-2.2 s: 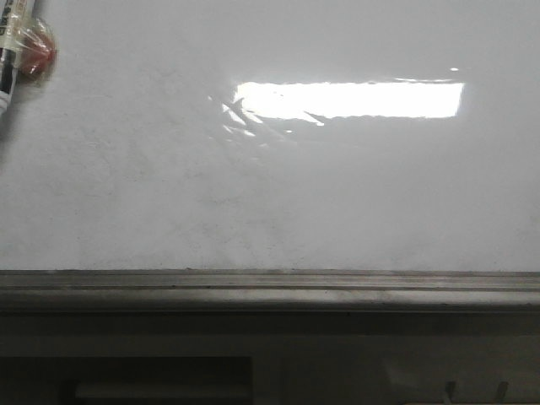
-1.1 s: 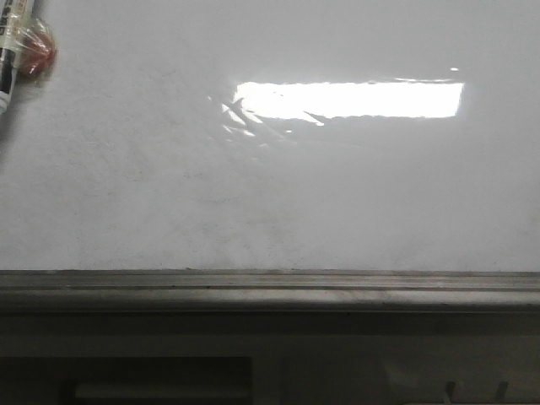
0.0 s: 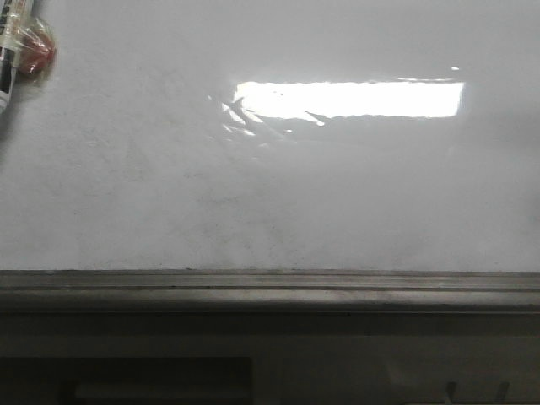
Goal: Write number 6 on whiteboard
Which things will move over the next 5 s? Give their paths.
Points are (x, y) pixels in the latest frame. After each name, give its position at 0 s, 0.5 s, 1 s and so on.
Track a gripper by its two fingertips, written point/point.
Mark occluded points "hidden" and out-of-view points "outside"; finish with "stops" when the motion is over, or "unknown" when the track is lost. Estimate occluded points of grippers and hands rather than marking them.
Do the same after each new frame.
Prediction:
whiteboard marker with taped red magnet: (19, 44) (19, 44) (20, 44) (29, 40) (98, 49) (202, 74) (241, 71) (258, 72) (305, 59) (352, 46) (400, 54)
left gripper: outside outside (17, 71)/(1, 74) (40, 79)/(11, 68) (98, 95)/(70, 79) (191, 143)/(166, 111) (236, 125)/(207, 103) (246, 111)/(207, 105) outside outside outside
right gripper: outside outside outside outside outside (386, 28)/(379, 13) (316, 47)/(302, 26) (311, 31)/(286, 11) (358, 25)/(334, 9) (405, 19)/(381, 6) (441, 21)/(448, 23)

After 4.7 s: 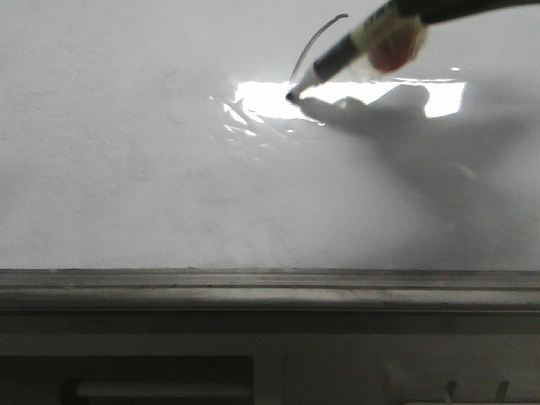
whiteboard marker with taped red magnet: (371, 40) (404, 59) (375, 65) (326, 46) (309, 34) (279, 38) (221, 43) (163, 47) (142, 48) stops
left gripper: outside outside outside (285, 57)/(262, 42) (299, 77)/(272, 53) (279, 89)/(245, 66) (228, 89)/(188, 76) (178, 89)/(132, 86) (169, 85)/(114, 92) (180, 81)/(118, 94) outside
right gripper: (424, 17)/(400, 5) (444, 21)/(461, 28) (427, 16)/(444, 25) outside outside outside outside outside outside outside outside

